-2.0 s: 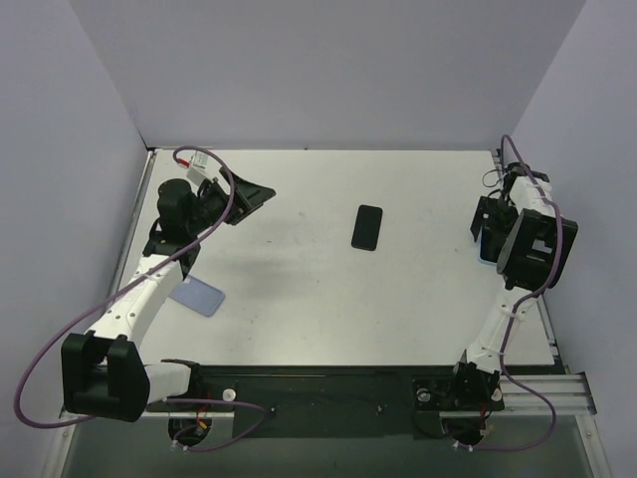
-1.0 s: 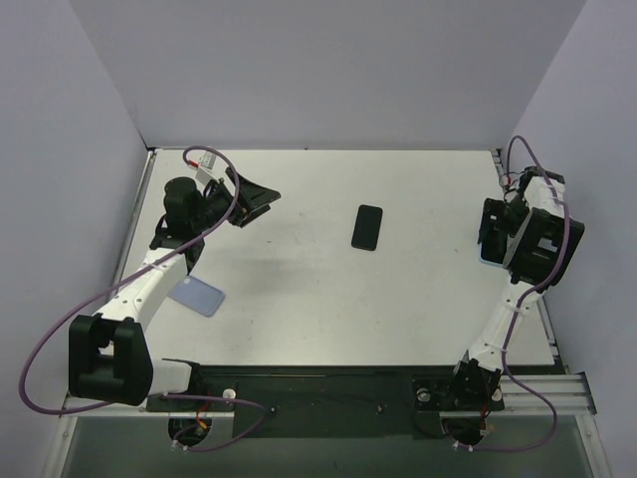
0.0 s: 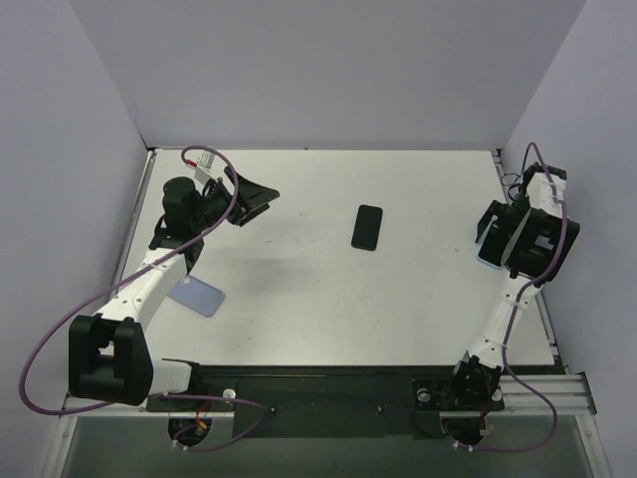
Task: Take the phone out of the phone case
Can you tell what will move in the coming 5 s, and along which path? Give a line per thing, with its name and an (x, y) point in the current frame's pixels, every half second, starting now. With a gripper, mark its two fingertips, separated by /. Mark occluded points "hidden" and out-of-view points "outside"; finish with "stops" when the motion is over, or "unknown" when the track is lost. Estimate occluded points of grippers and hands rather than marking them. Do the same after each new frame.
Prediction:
black smartphone: (496, 245) (496, 245) (478, 251) (422, 260) (344, 267) (333, 264) (325, 258) (324, 278) (324, 303) (323, 324) (313, 311)
light blue phone case: (496, 245) (496, 245) (478, 251) (422, 260) (344, 267) (333, 264) (325, 258) (324, 278) (324, 303) (323, 324) (313, 311)
robot's left gripper: (267, 205)/(277, 192) (266, 205)/(277, 192) (269, 210)/(282, 199) (294, 233)/(311, 238) (310, 290)/(333, 303) (297, 284)/(323, 291) (307, 271)/(321, 275) (305, 269)/(309, 271) (303, 289)/(305, 290) (312, 320)/(312, 321) (281, 260)/(296, 261)
robot's right gripper: (477, 243)/(506, 260) (480, 244)/(504, 258) (461, 247)/(480, 266) (410, 252)/(421, 275) (334, 261)/(344, 282) (324, 258)/(330, 280) (317, 257)/(320, 280) (308, 262)/(320, 283) (350, 300)/(374, 287) (324, 340)/(327, 334) (310, 320)/(311, 319)

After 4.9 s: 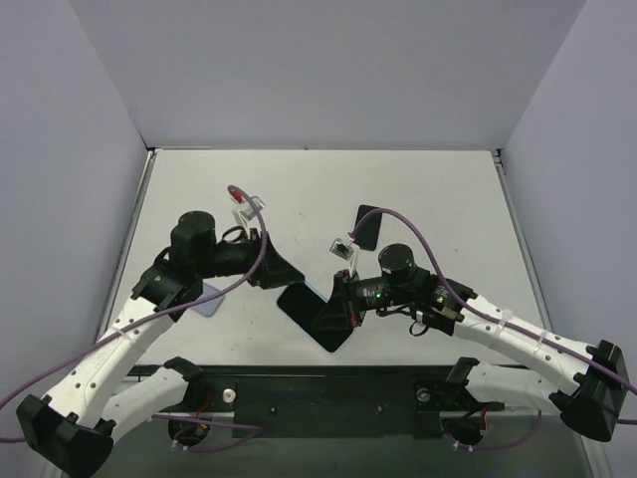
black smartphone: (315, 317) (306, 276) (293, 265) (286, 254) (284, 263) (282, 266) (276, 270) (271, 276) (278, 268) stops
light blue phone case: (315, 317) (306, 276) (293, 265) (286, 254) (284, 263) (282, 266) (276, 270) (271, 276) (278, 268) stops
robot's left gripper: (294, 272)/(305, 277) (269, 255)/(276, 245) (293, 244)/(294, 241) (292, 231)/(292, 231) (296, 243)/(297, 243) (295, 243)/(294, 242) (290, 246)/(288, 246) (286, 249)/(283, 248) (287, 243)/(286, 242) stops
robot's right gripper: (312, 326)/(313, 324) (297, 285)/(299, 285) (282, 272)/(283, 273) (293, 294)/(298, 291) (302, 312)/(303, 309) (295, 309)/(295, 307) (290, 316)/(290, 310) (287, 297)/(288, 294) (308, 315)/(317, 303) (298, 320)/(299, 314) (301, 317)/(302, 310)

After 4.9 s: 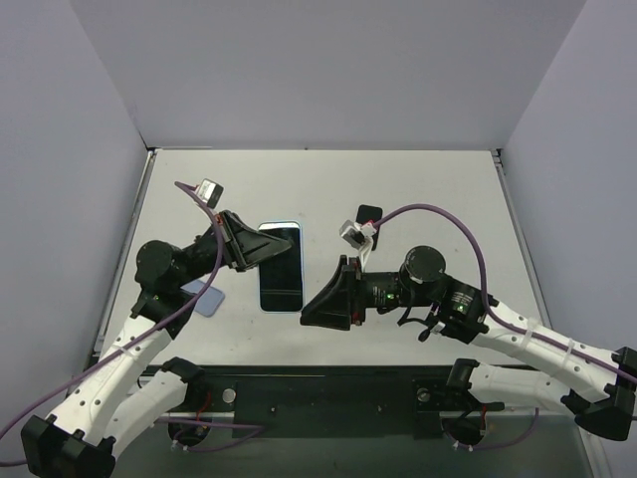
black smartphone: (281, 267) (279, 268) (277, 265) (274, 261) (268, 263) (263, 262) (259, 260) (259, 259) (258, 255) (262, 249) (269, 245)
light blue phone case: (281, 267) (280, 268) (278, 265) (274, 261) (268, 263) (263, 262) (259, 260) (259, 259) (258, 255) (262, 249) (269, 245)
robot's left gripper: (291, 242)/(290, 242) (290, 243)/(289, 242) (289, 240)/(287, 239) (287, 233)/(285, 233) (271, 239)/(271, 239) (270, 237)/(270, 236) (265, 232)/(265, 231) (263, 231)/(263, 230) (263, 230)/(263, 229) (267, 221)/(267, 220) (279, 218)/(278, 217)
robot's right gripper: (301, 318)/(301, 311) (297, 314)/(298, 309) (296, 311)/(296, 309) (284, 300)/(286, 299) (304, 296)/(311, 293) (287, 288)/(289, 287) (283, 289)/(286, 288) (285, 293)/(288, 292) (283, 294)/(286, 293) (277, 288)/(281, 288) (285, 283)/(288, 284)

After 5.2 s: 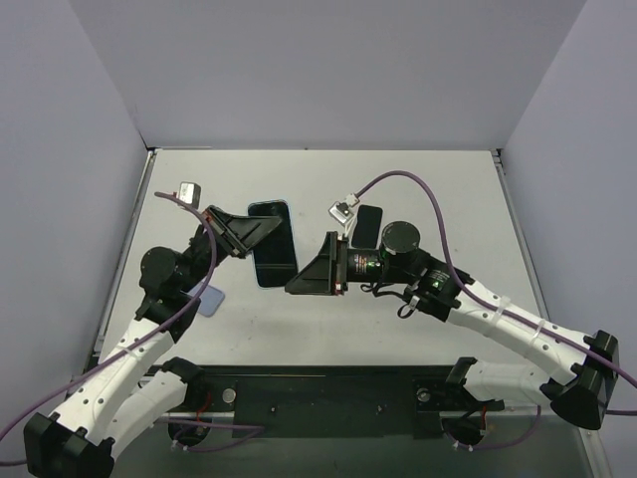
black smartphone: (273, 244) (273, 246) (262, 240) (262, 234) (288, 229) (303, 224) (303, 231) (304, 239) (302, 245) (312, 252) (360, 255)
light blue phone case: (273, 244) (273, 246) (262, 240) (262, 234) (288, 229) (302, 224) (302, 232) (302, 241) (284, 226) (257, 224) (219, 263)
robot's left gripper: (282, 219)/(281, 219) (283, 221)/(283, 220) (266, 217)/(265, 216) (267, 219)/(266, 213) (278, 251)/(280, 248) (297, 255)/(298, 254) (302, 263)/(303, 265) (297, 279)/(298, 285) (292, 266)/(294, 269) (263, 246)/(267, 244) (232, 270)/(233, 266)
robot's right gripper: (287, 285)/(290, 286) (289, 270)/(292, 272) (262, 256)/(266, 257) (261, 246)/(262, 247) (293, 237)/(294, 238) (304, 232)/(304, 233) (308, 239)/(308, 241) (309, 250)/(308, 252) (308, 242)/(307, 244) (310, 266)/(310, 268) (363, 263)/(365, 264)

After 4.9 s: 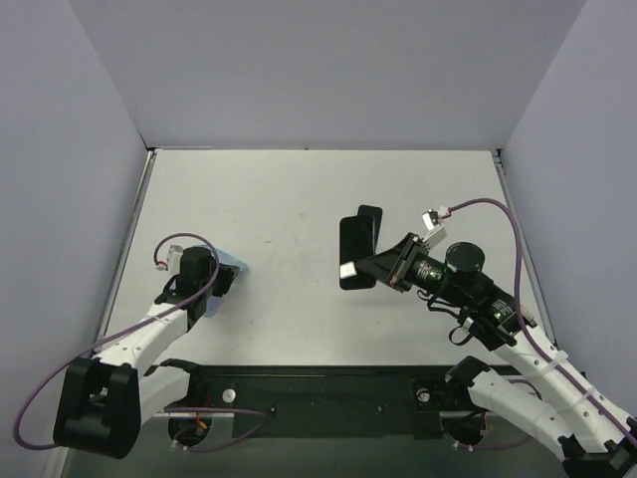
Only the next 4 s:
black smartphone: (357, 253) (371, 262) (370, 265) (383, 254) (406, 241) (395, 230) (395, 232) stops
robot's left gripper: (234, 271)/(236, 267) (228, 268)/(229, 263) (232, 273)/(233, 269) (232, 286)/(235, 270) (246, 264)/(255, 252) (269, 278)/(282, 270) (268, 279)/(280, 272) (259, 276)/(274, 269) (239, 261)/(256, 256)
robot's right gripper: (357, 264)/(359, 265) (370, 272)/(372, 274) (370, 275)/(372, 276) (383, 262)/(385, 264) (405, 244)/(407, 247) (394, 236)/(397, 238) (392, 239)/(399, 246) (411, 238)/(441, 253) (442, 261)/(477, 275)

